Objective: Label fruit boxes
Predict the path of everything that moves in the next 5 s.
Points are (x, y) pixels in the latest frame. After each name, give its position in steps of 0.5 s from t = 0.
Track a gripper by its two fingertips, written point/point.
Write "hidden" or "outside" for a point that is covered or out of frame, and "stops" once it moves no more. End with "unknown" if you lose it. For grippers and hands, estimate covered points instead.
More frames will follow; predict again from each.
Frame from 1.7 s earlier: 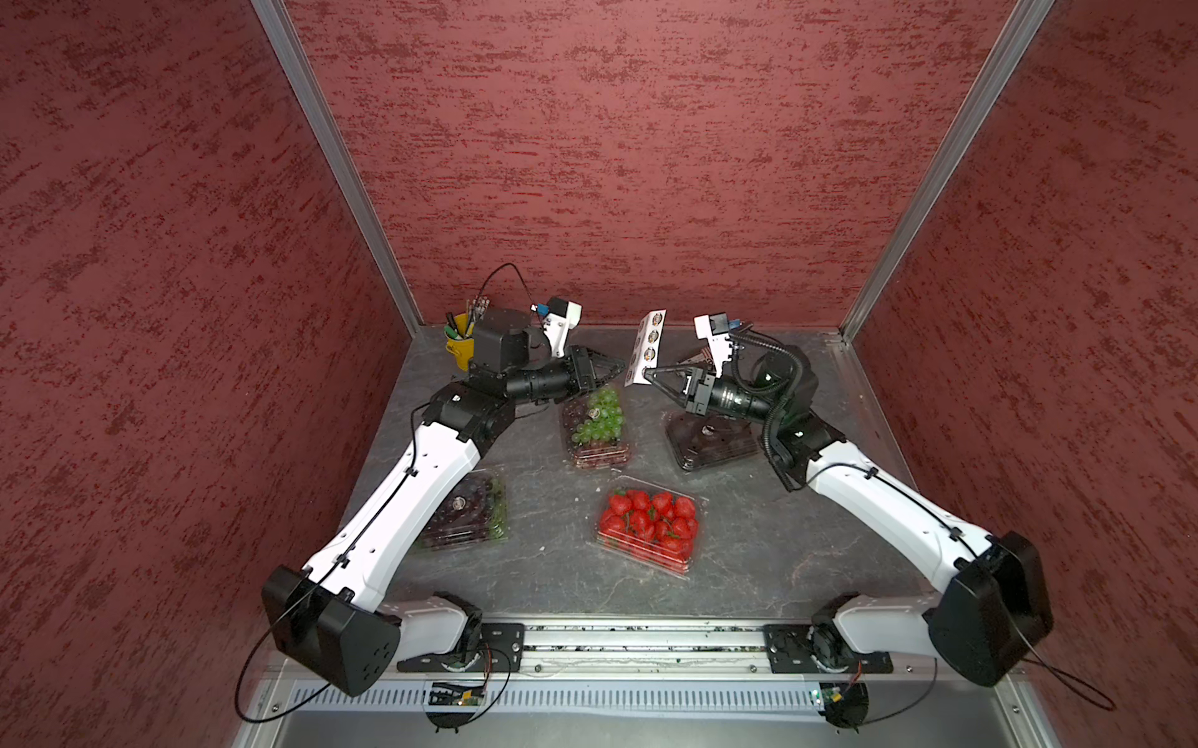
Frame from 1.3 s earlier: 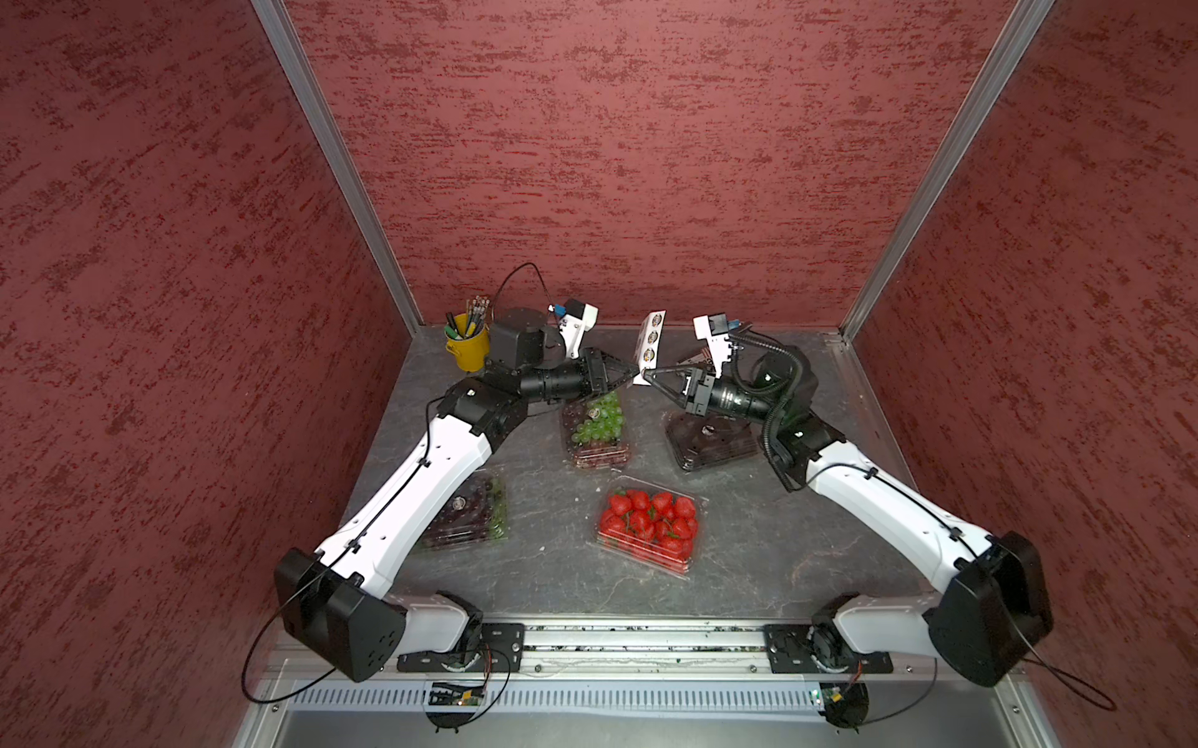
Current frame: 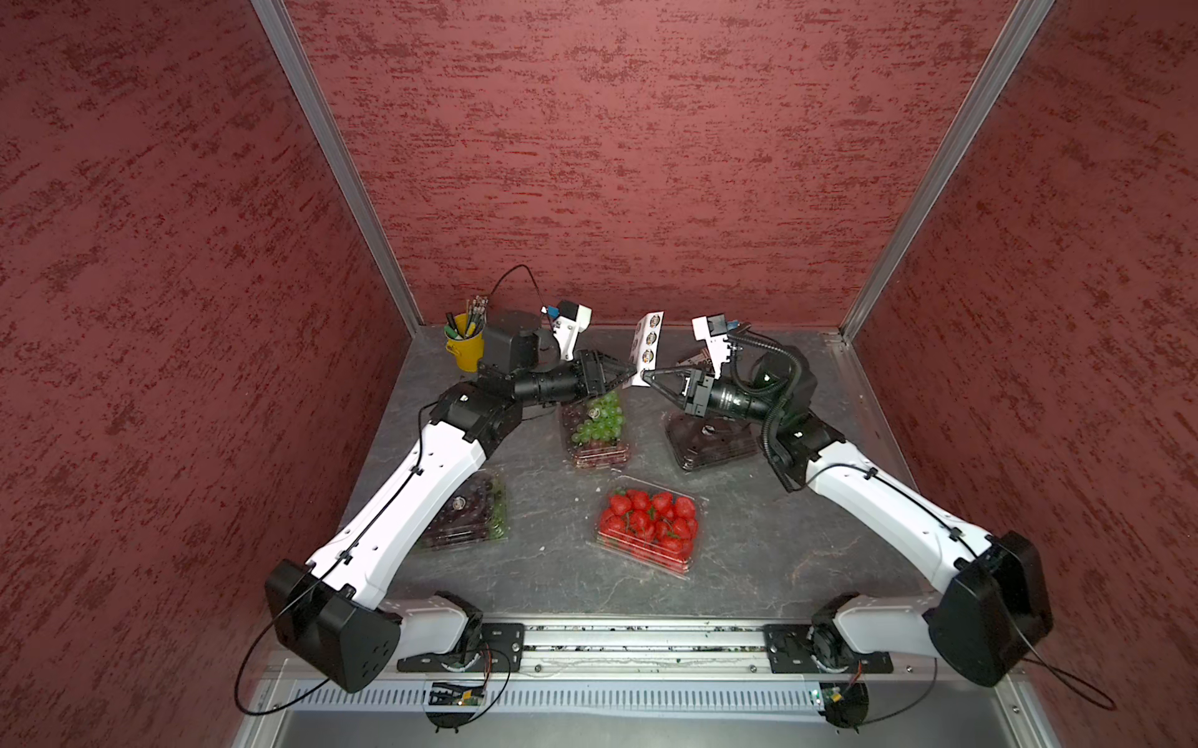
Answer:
white sticker sheet: (646, 348) (648, 348) (646, 348) (653, 351) (681, 361) (712, 373) (723, 376) stops
small round label sticker: (636, 376) (634, 376) (625, 373) (622, 391) (635, 445) hidden hidden hidden hidden hidden hidden
robot's left gripper: (625, 373)/(634, 369) (632, 373)/(632, 373) (617, 364)/(617, 364) (621, 374)/(621, 374) (635, 448)/(635, 448) (641, 496)/(641, 496) (638, 503)/(639, 503) (642, 508)/(643, 508) (641, 509)/(651, 511) (646, 514)/(656, 517) (650, 514)/(659, 516)
robot's right gripper: (643, 376)/(643, 376) (642, 378)/(642, 378) (642, 378)/(642, 377) (645, 374)/(645, 374) (674, 387)/(674, 387) (704, 399)/(704, 399) stops

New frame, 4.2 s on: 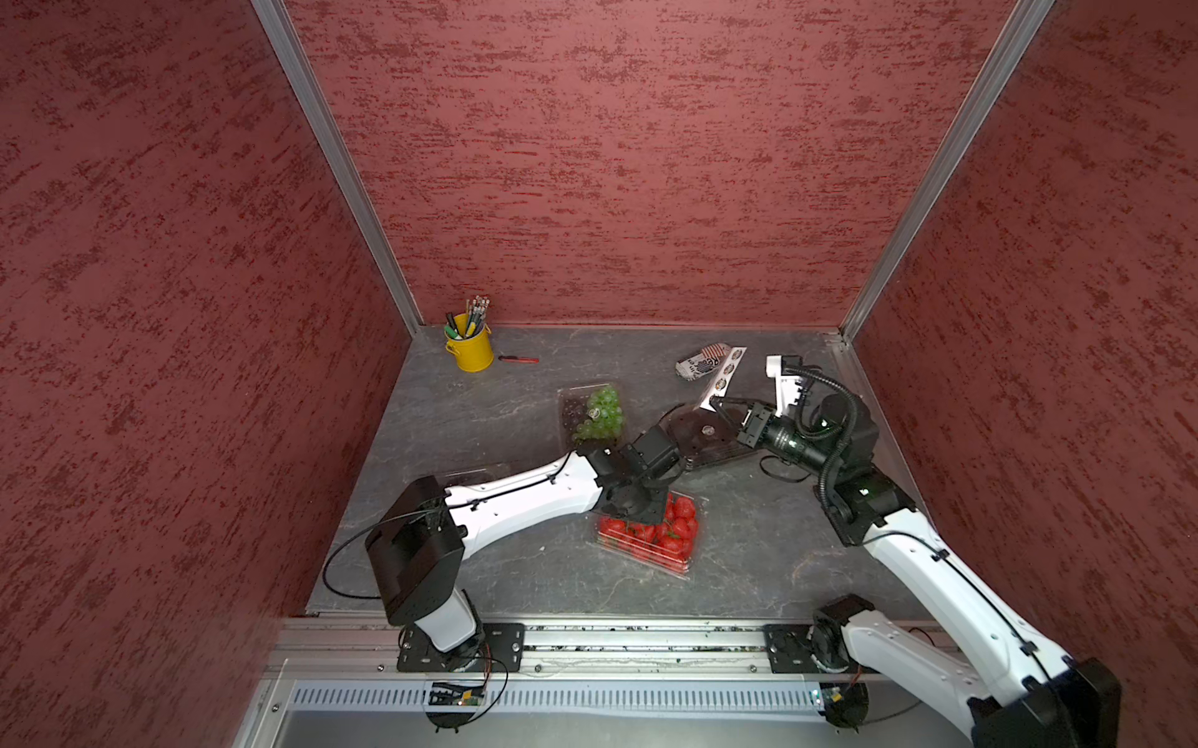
white sticker sheet: (723, 378) (721, 379) (721, 379) (719, 379) (719, 378) (760, 372) (794, 387) (789, 405) (784, 421) stops
robot's left gripper: (643, 511)/(653, 513) (651, 517)/(661, 519) (641, 501)/(652, 503) (645, 511)/(650, 511) (653, 512)/(657, 512) (585, 437)/(624, 425) (534, 417)/(569, 396) (522, 413)/(554, 391) (522, 417)/(553, 395) (484, 421)/(517, 394) (440, 440)/(482, 417)
robot's right gripper: (711, 401)/(711, 401) (711, 402)/(711, 402) (710, 402)/(710, 402) (709, 402)/(709, 402) (709, 401)/(709, 401) (745, 390)/(745, 390) (785, 390)/(785, 390) (785, 394)/(785, 395) (780, 424)/(787, 438) (795, 407)/(818, 435) (820, 399)/(858, 419)

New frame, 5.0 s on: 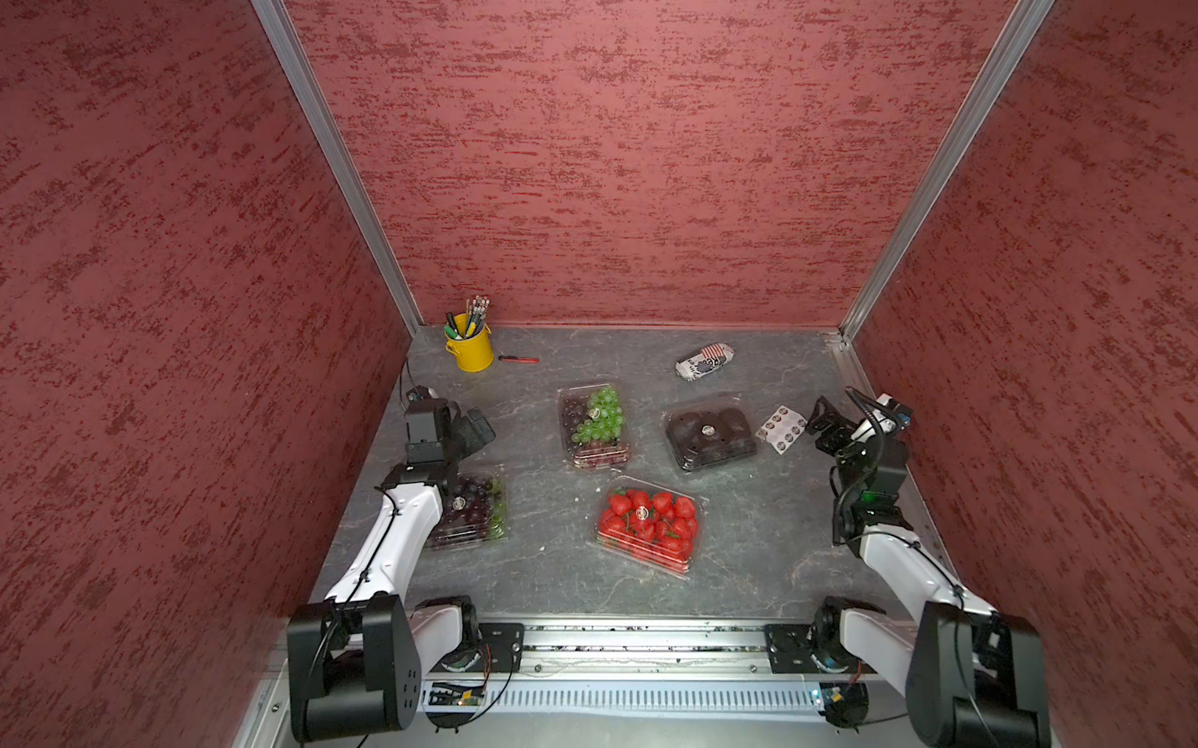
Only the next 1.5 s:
robot's left gripper: (440, 440)/(482, 417) (445, 433)/(487, 419) (461, 424)/(504, 417) (462, 421)/(506, 415)
robot's right gripper: (820, 399)/(858, 419) (805, 420)/(849, 436) (800, 420)/(845, 432) (795, 412)/(841, 424)

